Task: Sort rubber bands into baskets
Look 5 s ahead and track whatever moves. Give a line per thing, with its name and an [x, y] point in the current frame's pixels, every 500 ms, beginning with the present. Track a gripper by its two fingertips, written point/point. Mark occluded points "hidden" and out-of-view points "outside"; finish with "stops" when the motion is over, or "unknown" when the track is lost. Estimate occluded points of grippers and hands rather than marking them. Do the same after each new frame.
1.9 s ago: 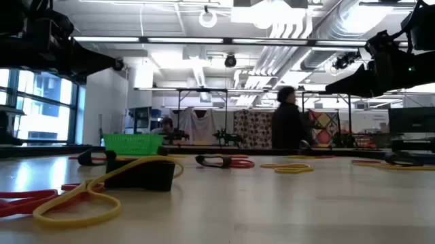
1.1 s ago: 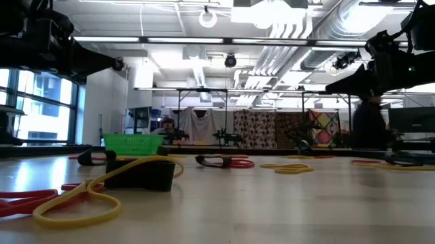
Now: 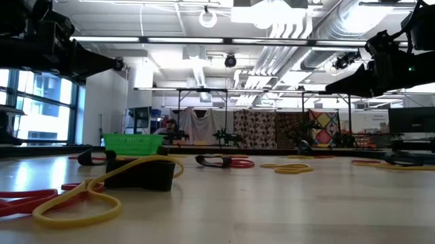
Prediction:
robot's right gripper: [326, 90]/[326, 90] [326, 90]/[326, 90] [324, 73]/[324, 73] [324, 68]/[324, 68] [323, 66]/[323, 66] [312, 73]/[312, 73] [297, 87]/[297, 87] [283, 103]/[285, 103] [286, 118]/[291, 116] [299, 128]/[306, 126] [302, 152]/[309, 149]

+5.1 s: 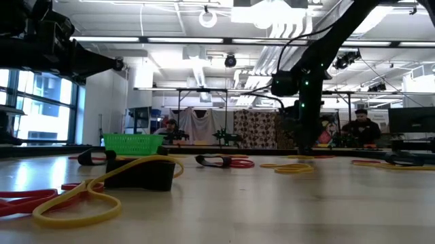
robot's right gripper: [302, 154]/[308, 151] [305, 153]/[306, 152] [306, 153]/[307, 153] [302, 154]/[308, 153] [300, 156]/[302, 156] [300, 126]/[300, 126] [303, 84]/[303, 84] [363, 70]/[363, 70] outside outside outside

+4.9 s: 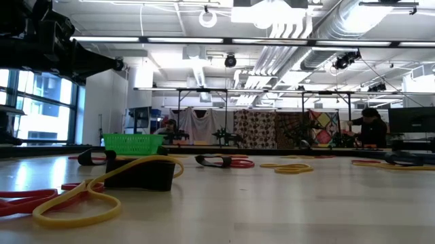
robot's left gripper: [116, 64]/[116, 64] [116, 64]/[116, 64] [116, 64]/[116, 64] [116, 63]/[116, 63] [116, 63]/[116, 63] [115, 63]/[115, 63] [117, 78]/[117, 78] [114, 92]/[114, 92] [121, 91]/[121, 91] [128, 101]/[128, 101] [116, 137]/[116, 137]
robot's right gripper: outside outside outside outside outside [306, 105]/[306, 105] [255, 95]/[255, 95] stops

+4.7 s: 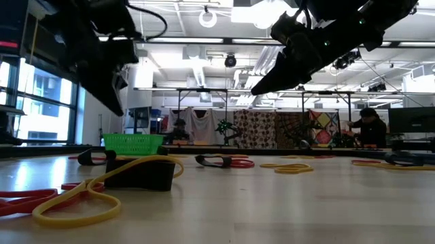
yellow rubber band: [124, 159] [124, 159] [124, 159] [124, 159] [124, 159] [124, 159] [122, 156] [117, 147] [112, 138] [101, 106] [27, 33]
robot's left gripper: [121, 116]/[121, 116] [119, 145]/[118, 145] [118, 156]/[110, 157] [113, 156]/[105, 158] [113, 157]/[112, 157] [111, 157]/[108, 158] [116, 158]/[109, 160] [108, 160]/[107, 161] [118, 130]/[118, 130] [115, 77]/[115, 77] outside

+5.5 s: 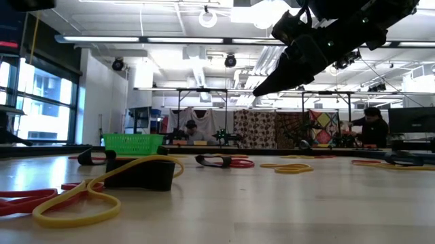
robot's left gripper: outside outside outside outside outside outside outside [83, 71]/[83, 71] [165, 64]/[165, 64] [178, 57]/[178, 57] [180, 61]/[180, 61]
robot's right gripper: [254, 94]/[254, 95] [254, 94]/[254, 95] [255, 95]/[255, 95] [255, 95]/[255, 95] [255, 95]/[255, 95] [255, 95]/[255, 95] [258, 98]/[257, 98] [258, 104]/[258, 104] [281, 127]/[279, 128] [312, 150]/[304, 149] [303, 175]/[296, 172]

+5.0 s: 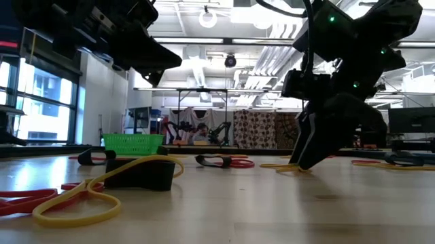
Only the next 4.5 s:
yellow rubber band: [287, 168] [290, 164] [262, 144] [254, 139] [245, 134] [238, 129] [228, 126] [193, 119] [154, 122] [141, 134]
robot's left gripper: [180, 61]/[180, 61] [182, 64]/[182, 64] [183, 80]/[181, 77] [194, 76]/[193, 68] [228, 100]/[231, 99] [225, 108]/[227, 109] [216, 102]/[216, 102] [182, 85]/[182, 85] [153, 97]/[153, 97] [142, 124]/[142, 124]
robot's right gripper: [303, 175]/[296, 172] [298, 172]/[297, 172] [258, 130]/[258, 130] [237, 99]/[237, 99] [236, 98]/[236, 98] [235, 96]/[235, 96] [236, 98]/[236, 98] [236, 98]/[239, 97] [238, 101]/[238, 101] [237, 103]/[237, 103]

